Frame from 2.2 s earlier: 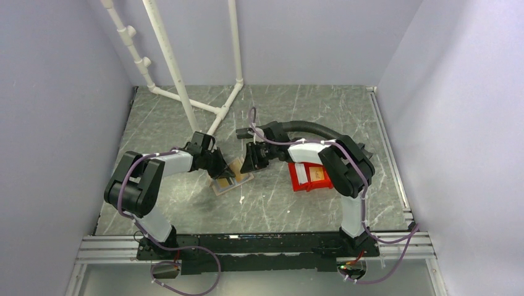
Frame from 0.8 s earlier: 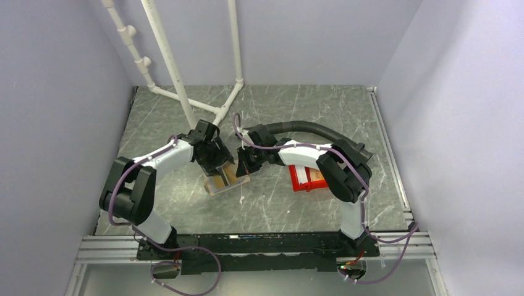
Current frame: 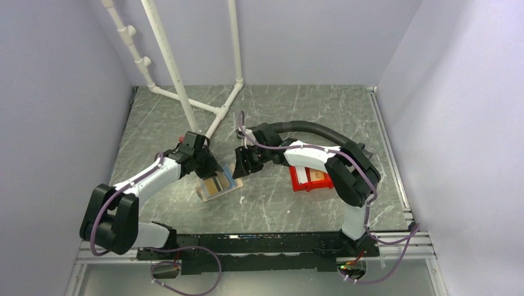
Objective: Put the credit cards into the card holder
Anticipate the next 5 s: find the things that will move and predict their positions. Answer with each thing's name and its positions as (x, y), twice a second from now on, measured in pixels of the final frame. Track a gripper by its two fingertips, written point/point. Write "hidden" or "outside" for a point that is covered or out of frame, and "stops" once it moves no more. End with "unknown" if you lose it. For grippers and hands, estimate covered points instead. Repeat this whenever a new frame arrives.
red plastic bin: (314, 175) (314, 175) (314, 175) (314, 175) (314, 175) (314, 174) (309, 173) (303, 172) stops
gold card with black stripe: (317, 173) (317, 173) (317, 173) (317, 173) (317, 173) (316, 174) (308, 172) (300, 168) (287, 161) (232, 168) (229, 174)
robot's left gripper: (217, 174)/(222, 169) (214, 177)/(219, 173) (205, 181)/(215, 174) (200, 183)/(215, 173) (219, 175)/(233, 168) (210, 191)/(227, 183) (208, 188)/(225, 181) (208, 188)/(225, 180) (199, 192)/(217, 183) (199, 196)/(211, 190) (203, 192)/(209, 189)
robot's right gripper: (233, 177)/(241, 175) (228, 185)/(238, 179) (233, 180)/(238, 178) (238, 173)/(248, 168) (292, 167)/(311, 168) (291, 174)/(306, 176) (296, 174)/(301, 174) (301, 172)/(301, 172) (295, 149)/(295, 149) (235, 168)/(235, 168) (230, 175)/(230, 175)

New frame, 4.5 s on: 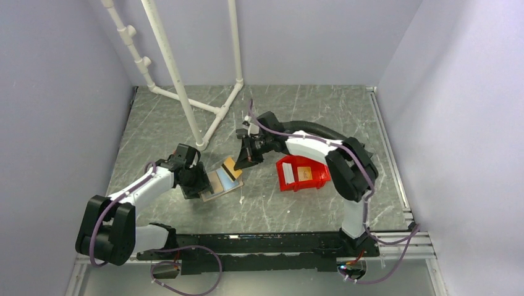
gold card with black stripe: (232, 168) (229, 174) (227, 175) (223, 174) (218, 173) (218, 174) (214, 178) (213, 180) stops
robot's left gripper: (199, 196)/(211, 190) (203, 192)/(209, 189) (204, 192)/(208, 189) (204, 191)/(208, 189) (204, 191)/(208, 189) (196, 191)/(204, 186) (198, 192)/(200, 190) stops
robot's right gripper: (235, 168)/(235, 168) (230, 175)/(230, 175) (231, 177)/(231, 177) (225, 174)/(225, 174) (221, 174)/(221, 174) (221, 176)/(223, 176) (214, 181)/(216, 181) (213, 184)/(217, 183) stops

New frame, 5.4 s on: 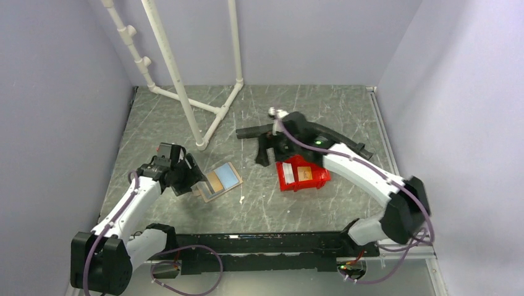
red plastic bin: (303, 173) (303, 173) (302, 173) (299, 173) (291, 171) (296, 171) (306, 171) stops
silver-white card: hidden hidden hidden (287, 172) (288, 169) (310, 166) (312, 161) (262, 150) (238, 149) (231, 146) (222, 167)
robot's left gripper: (192, 189)/(206, 179) (199, 181)/(216, 172) (201, 181)/(217, 172) (202, 181)/(218, 172) (206, 181)/(222, 173) (213, 180)/(229, 174) (224, 175)/(239, 170) (240, 163)/(247, 158) (235, 155)/(237, 154) (228, 149)/(228, 149) (214, 175)/(214, 175)
robot's right gripper: (257, 161)/(275, 154) (280, 177)/(299, 178) (281, 176)/(292, 177) (285, 174)/(290, 174) (291, 173)/(292, 173) (314, 172)/(314, 172) (323, 167)/(323, 167) (258, 156)/(258, 156) (246, 150)/(246, 150) (243, 152)/(247, 152) (226, 171)/(226, 171)

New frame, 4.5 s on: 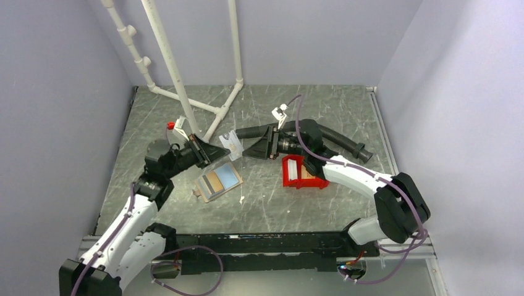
silver-white card: (231, 146) (221, 168) (214, 186) (214, 186) (213, 186) (216, 182) (219, 178) (222, 176) (226, 176) stops
robot's left gripper: (228, 150)/(228, 150) (214, 175)/(214, 175) (215, 184)/(215, 184) (213, 184)/(213, 184) (213, 185)/(213, 185) (214, 182)/(214, 182) (216, 180)/(216, 180) (219, 180)/(219, 180) (222, 180)/(222, 180) (226, 178)/(226, 178) (217, 177)/(223, 172)
robot's right gripper: (243, 152)/(247, 152) (226, 171)/(226, 171) (231, 174)/(231, 174) (231, 173)/(231, 173) (231, 173)/(231, 172) (231, 172)/(231, 172) (231, 172)/(231, 172) (231, 172)/(232, 172) (234, 172)/(235, 172) (235, 172)/(235, 172) (236, 172)/(239, 171)

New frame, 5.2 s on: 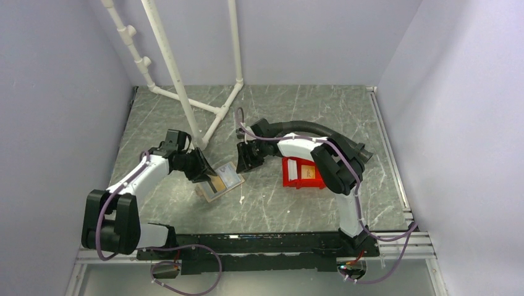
tan card holder wallet: (220, 182) (221, 182) (217, 185) (212, 188) (212, 188) (211, 187) (211, 187) (211, 187) (212, 187) (215, 184) (219, 181)
robot's left gripper: (211, 178)/(216, 174) (207, 190)/(208, 189) (208, 189)/(209, 188) (190, 192)/(199, 184) (188, 195)/(193, 190) (189, 194)/(193, 189) (191, 189)/(194, 186) (194, 189)/(195, 188) (200, 184)/(200, 184) (209, 180)/(209, 180) (212, 179)/(212, 179)
robot's right gripper: (237, 172)/(244, 170) (231, 172)/(240, 171) (224, 176)/(233, 176) (209, 184)/(216, 184) (211, 189)/(212, 189) (212, 189)/(212, 189) (212, 189)/(212, 189) (212, 189)/(212, 189) (212, 189)/(213, 189) (212, 188)/(213, 188) (217, 181)/(219, 181)

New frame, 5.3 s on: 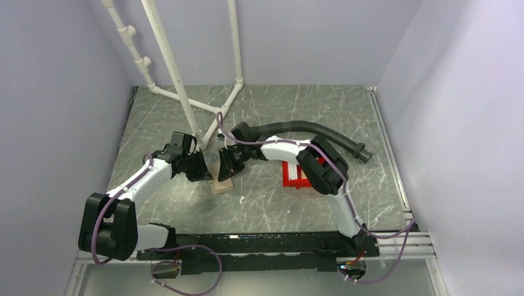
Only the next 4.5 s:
robot's left gripper: (212, 177)/(212, 177) (212, 177)/(212, 177) (213, 176)/(213, 176) (216, 179)/(216, 179) (215, 180)/(215, 180) (214, 180)/(214, 180) (216, 177)/(216, 177) (218, 179)/(218, 179) (209, 163)/(216, 159) (202, 182)/(213, 175)

